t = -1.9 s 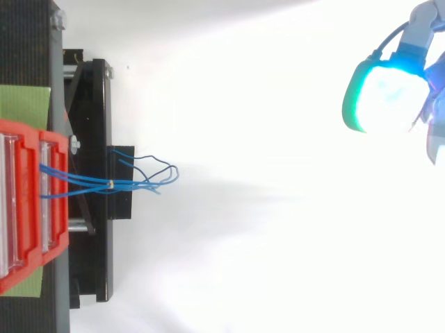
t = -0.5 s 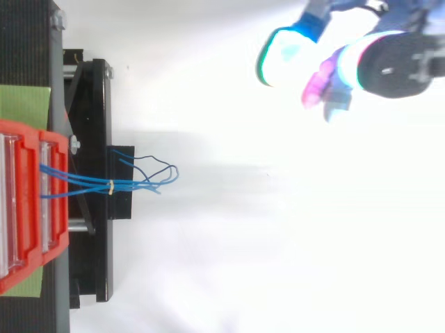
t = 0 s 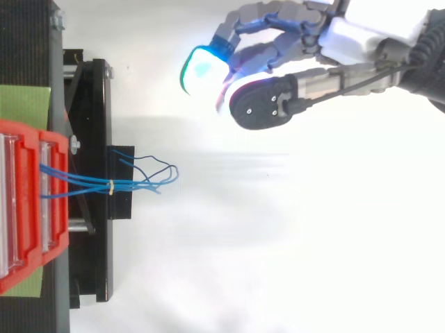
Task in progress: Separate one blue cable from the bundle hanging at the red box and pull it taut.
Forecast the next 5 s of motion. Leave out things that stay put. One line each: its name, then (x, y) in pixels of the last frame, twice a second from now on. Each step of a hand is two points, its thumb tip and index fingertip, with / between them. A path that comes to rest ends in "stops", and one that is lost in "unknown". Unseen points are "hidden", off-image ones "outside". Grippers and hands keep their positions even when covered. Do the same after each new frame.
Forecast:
blue cable: (118, 180) (118, 180) (118, 180) (119, 186) (120, 196) (122, 204) (125, 206) (132, 210) (143, 218) (141, 215) (139, 213)
blue cable: (120, 182) (120, 182) (120, 182) (119, 188) (119, 197) (118, 204) (120, 206) (121, 209) stops
blue cable: (114, 187) (114, 187) (114, 187) (113, 192) (110, 202) (109, 210) (110, 213) (111, 217) (113, 222) stops
small yellow band: (111, 187) (111, 187) (111, 187) (112, 193) (114, 203) (116, 212) (122, 214) (125, 218) stops
five-fingered robot hand: (229, 106)/(198, 92) (200, 149)/(155, 112) (175, 188)/(133, 145) (160, 211)/(124, 173) (152, 224)/(125, 197) (147, 234)/(128, 215) (146, 236)/(133, 218) (148, 241)/(141, 220) (154, 252)/(153, 223) (153, 247)/(156, 222) (146, 236)/(148, 221)

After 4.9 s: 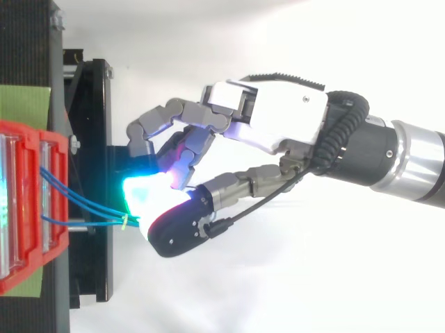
blue cable: (141, 214) (132, 207) (133, 208) (133, 209) (134, 196) (135, 180) (140, 159) (150, 134) (153, 135) (153, 140) (153, 140)
blue cable: (122, 212) (119, 210) (117, 218) (116, 226) (117, 218) (118, 205) (119, 195) (120, 189) stops
blue cable: (113, 222) (112, 221) (110, 226) (109, 231) (109, 233) stops
five-fingered robot hand: (148, 238)/(153, 221) (138, 227)/(130, 219) (135, 246)/(121, 230) (132, 265)/(113, 240) (130, 246)/(117, 230) (128, 217)/(124, 215) (135, 201)/(134, 194) (149, 193)/(149, 170) (138, 152)/(153, 166) (138, 159)/(153, 168) (139, 154)/(151, 171)

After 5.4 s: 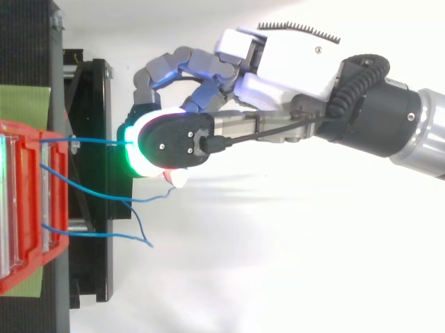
five-fingered robot hand: (138, 144)/(149, 173) (134, 157)/(149, 173) (138, 134)/(149, 171) (134, 147)/(149, 170) (134, 150)/(150, 170) (135, 150)/(152, 170) (136, 150)/(152, 170) (136, 148)/(151, 171) (135, 147)/(152, 171) (135, 147)/(154, 172) (136, 143)/(155, 174)

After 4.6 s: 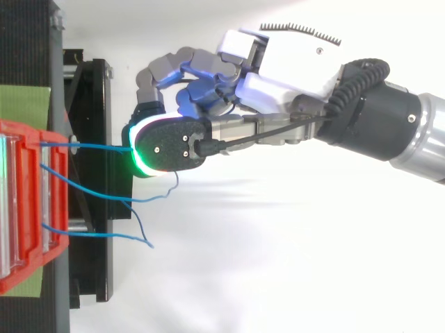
blue cable: (154, 143) (154, 142) (154, 142) (154, 142) (154, 142) (154, 142) (154, 142) (158, 143) (163, 145) (166, 145) (172, 142)
five-fingered robot hand: (135, 147)/(154, 172) (136, 142)/(156, 174) (137, 149)/(156, 176) (135, 150)/(156, 175) (133, 151)/(156, 174) (131, 151)/(156, 174) (130, 151)/(155, 175) (139, 152)/(164, 176) (149, 153)/(173, 176) (155, 153)/(179, 174) (170, 148)/(192, 169)

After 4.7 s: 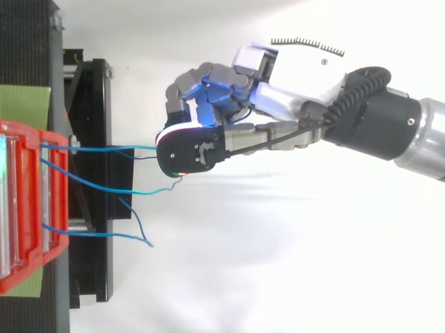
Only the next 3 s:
blue cable: (167, 145) (175, 139) (183, 134) (191, 128) stops
five-fingered robot hand: (157, 153)/(180, 173) (179, 145)/(199, 166) (201, 136)/(219, 160) (222, 128)/(238, 153) stops

